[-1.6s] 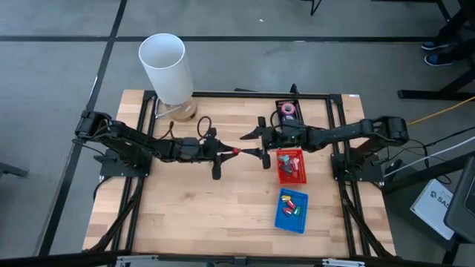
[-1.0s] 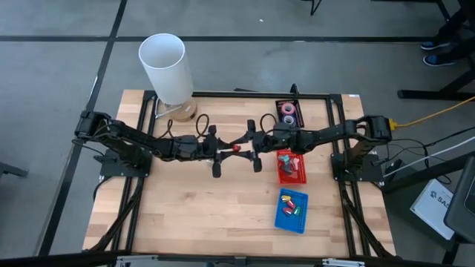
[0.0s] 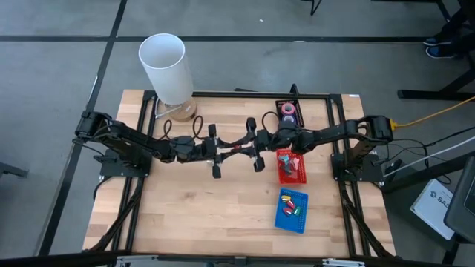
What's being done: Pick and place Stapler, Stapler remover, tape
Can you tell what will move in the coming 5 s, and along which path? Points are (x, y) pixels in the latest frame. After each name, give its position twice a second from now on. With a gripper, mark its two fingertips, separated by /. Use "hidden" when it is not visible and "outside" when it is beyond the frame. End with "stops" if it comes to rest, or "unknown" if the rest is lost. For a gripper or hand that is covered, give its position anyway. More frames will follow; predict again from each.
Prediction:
red mini stapler: (237, 148) (237, 148) (237, 148) (238, 149) (245, 152) (261, 163) (277, 184) (281, 196) (286, 208) stops
robot's left gripper: (238, 145)/(239, 149) (238, 146)/(239, 150) (238, 146)/(239, 150) (238, 146)/(239, 152) (236, 141)/(237, 153) (229, 141)/(230, 154) (228, 140)/(230, 153) (227, 144)/(228, 157) (221, 151)/(222, 163) (221, 150)/(222, 163) (217, 152)/(218, 164)
robot's right gripper: (230, 150)/(230, 147) (231, 155)/(229, 143) (231, 151)/(230, 147) (231, 152)/(230, 148) (238, 153)/(237, 150) (257, 162)/(255, 158) (275, 192)/(272, 189) (282, 209)/(280, 206) (288, 212)/(286, 208) (286, 209)/(283, 204) (285, 211)/(282, 204)

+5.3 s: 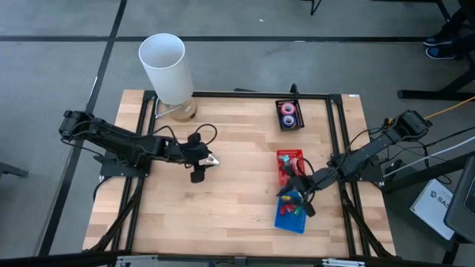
white staple remover: (212, 161) (212, 161) (212, 161) (212, 161) (214, 161) (222, 158) (236, 160) (242, 165) stops
robot's left gripper: (213, 153)/(214, 165) (211, 156)/(212, 167) (210, 158)/(211, 166) (210, 163)/(210, 165) (216, 164)/(216, 165) (225, 161)/(225, 161) (236, 162)/(236, 162) (242, 168)/(242, 168) stops
robot's right gripper: (281, 206)/(277, 198) (273, 192)/(271, 184) (272, 190)/(270, 182) (272, 190)/(270, 182) (272, 190)/(270, 182) (270, 185)/(269, 177) (266, 174)/(265, 161) (250, 174)/(247, 162) (245, 175)/(242, 165) (247, 169)/(245, 163) (247, 167)/(247, 164)

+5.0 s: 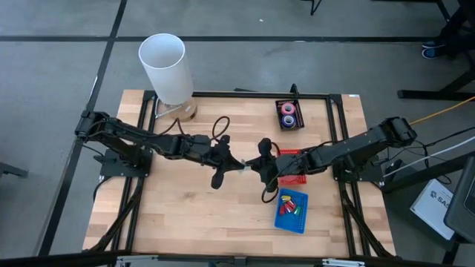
white staple remover: (245, 165) (250, 169) (278, 163) (288, 167) (290, 171) stops
robot's left gripper: (244, 167)/(244, 168) (245, 161)/(244, 166) (245, 152)/(245, 161) (245, 152)/(245, 161) (241, 156)/(239, 165) (218, 146)/(217, 154) (197, 146)/(196, 154) (195, 146)/(194, 154) stops
robot's right gripper: (247, 167)/(247, 164) (253, 169)/(253, 167) (280, 165)/(279, 162) (293, 169)/(293, 167) (296, 173)/(297, 169) (296, 175)/(298, 167) (295, 173)/(296, 165) (295, 176)/(294, 168) (305, 175)/(301, 165) (310, 164)/(307, 153) (310, 165)/(307, 154)

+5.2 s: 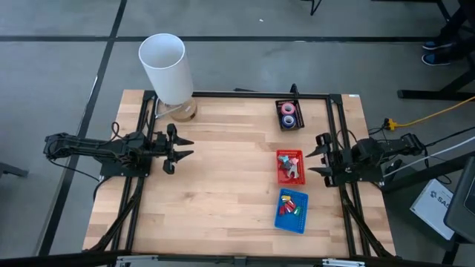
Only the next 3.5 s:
robot's right gripper: (309, 168)/(307, 157) (302, 174)/(299, 163) stops

